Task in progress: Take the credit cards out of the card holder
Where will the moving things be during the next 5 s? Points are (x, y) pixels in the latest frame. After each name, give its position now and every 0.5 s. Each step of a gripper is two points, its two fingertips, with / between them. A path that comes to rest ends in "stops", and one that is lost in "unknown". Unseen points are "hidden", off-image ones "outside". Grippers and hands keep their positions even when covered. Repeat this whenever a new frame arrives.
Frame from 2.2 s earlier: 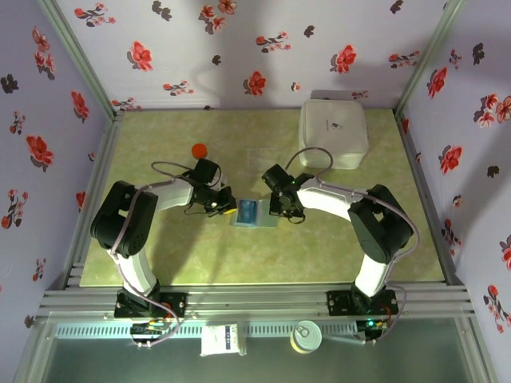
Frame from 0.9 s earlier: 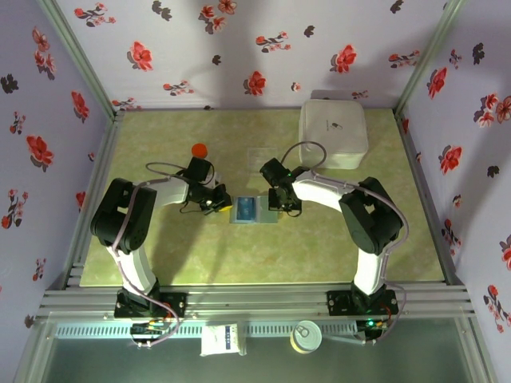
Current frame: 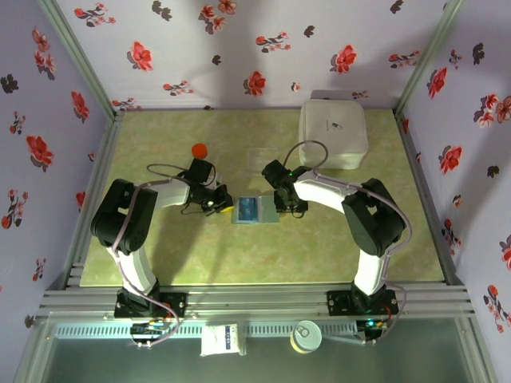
robot's right gripper: (286, 207)/(297, 207) (287, 208)/(300, 208) (291, 213)/(303, 213) (281, 197)/(293, 198) (252, 195)/(260, 197) (247, 205)/(253, 207) (248, 205)/(255, 207) stops

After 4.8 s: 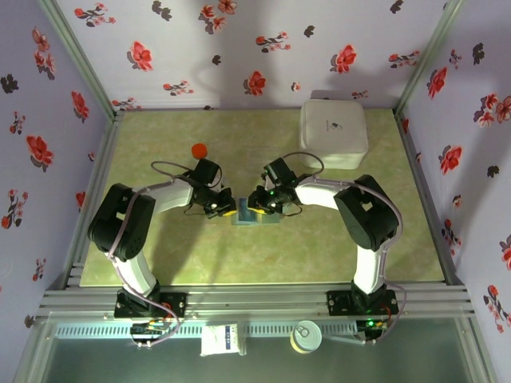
blue credit card: (248, 210) (249, 210) (249, 210) (251, 210) (252, 211) (252, 211) (252, 211) (251, 210) (255, 206) (262, 200) (267, 192)
robot's right gripper: (250, 207)/(255, 209) (253, 204)/(259, 207) (250, 204)/(256, 206) (251, 208)/(256, 210) (253, 205)/(258, 207) (259, 207)/(265, 210) (259, 206)/(264, 208) (254, 206)/(258, 208) (255, 206)/(256, 207) (266, 204)/(266, 204) (271, 187)/(271, 187)

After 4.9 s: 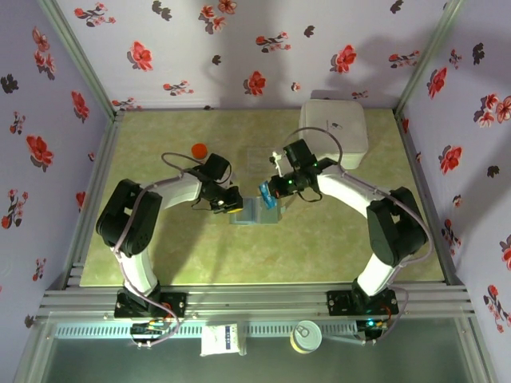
blue credit card: (267, 195) (266, 182) (265, 169) (264, 161) (265, 165) (262, 162) (261, 160) (264, 167) (266, 172) stops
clear plastic tray: (263, 160) (263, 161) (263, 161) (263, 161) (263, 161) (262, 162) (262, 162) (264, 165) (266, 168) stops
robot's left gripper: (240, 208)/(241, 208) (234, 204)/(237, 203) (227, 203)/(230, 202) stops
robot's right gripper: (271, 191)/(271, 191) (270, 172)/(270, 172) (263, 153)/(263, 153) (263, 158)/(263, 158) (264, 163)/(264, 162) (260, 150)/(260, 150) (261, 158)/(261, 158) (264, 164)/(264, 164) (264, 171)/(264, 170) (262, 174)/(263, 173) (264, 167)/(264, 165)

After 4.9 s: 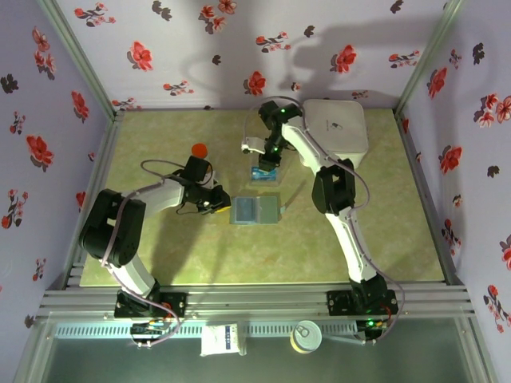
robot's left gripper: (228, 207)/(230, 206) (228, 207)/(230, 206) (229, 207)/(231, 206) (229, 206)/(231, 205) (233, 206)/(233, 206) (233, 211)/(233, 211) (232, 212)/(232, 212) (232, 212)/(232, 212) (232, 212)/(232, 212) (233, 209)/(233, 209) (238, 205)/(243, 203)
robot's right gripper: (262, 170)/(263, 167) (263, 163)/(263, 163) (263, 166)/(263, 166) (260, 157)/(261, 157) (254, 186)/(256, 186) (242, 200)/(249, 202) (241, 204)/(247, 206) (244, 208)/(250, 210) (249, 210)/(254, 211) (252, 210)/(256, 212) (254, 210)/(257, 211)

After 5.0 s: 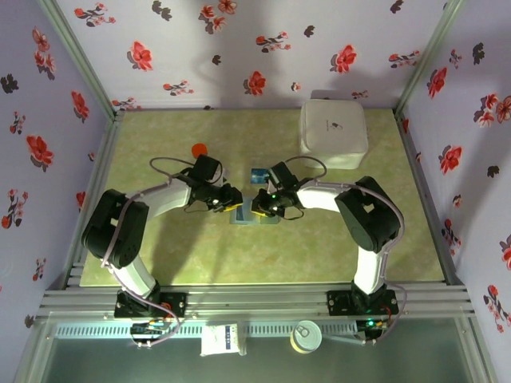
robot's left gripper: (238, 205)/(242, 203) (242, 208)/(247, 206) (243, 210)/(250, 206) (242, 208)/(249, 205) (246, 207)/(250, 206) (256, 200)/(262, 198) (264, 202)/(273, 198) (246, 197)/(253, 193) (236, 202)/(238, 201) (235, 209)/(235, 209) (235, 210)/(235, 209)
robot's right gripper: (254, 210)/(257, 211) (254, 210)/(257, 211) (254, 210)/(256, 211) (254, 210)/(256, 211) (254, 207)/(258, 210) (270, 192)/(275, 195) (278, 194)/(284, 197) (259, 200)/(265, 203) (248, 202)/(252, 204) stops

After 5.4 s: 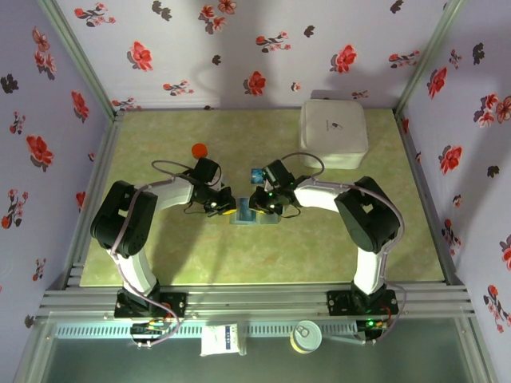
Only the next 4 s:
blue credit card: (248, 210) (249, 210) (249, 210) (249, 210) (249, 210) (248, 209) (253, 209) (259, 203) (265, 189)
robot's right gripper: (252, 207)/(256, 209) (253, 204)/(257, 205) (254, 206)/(259, 208) (254, 207)/(258, 209) (254, 208)/(256, 209) (253, 207)/(254, 208) (258, 204)/(258, 204) (265, 202)/(265, 202) (268, 183)/(268, 183)

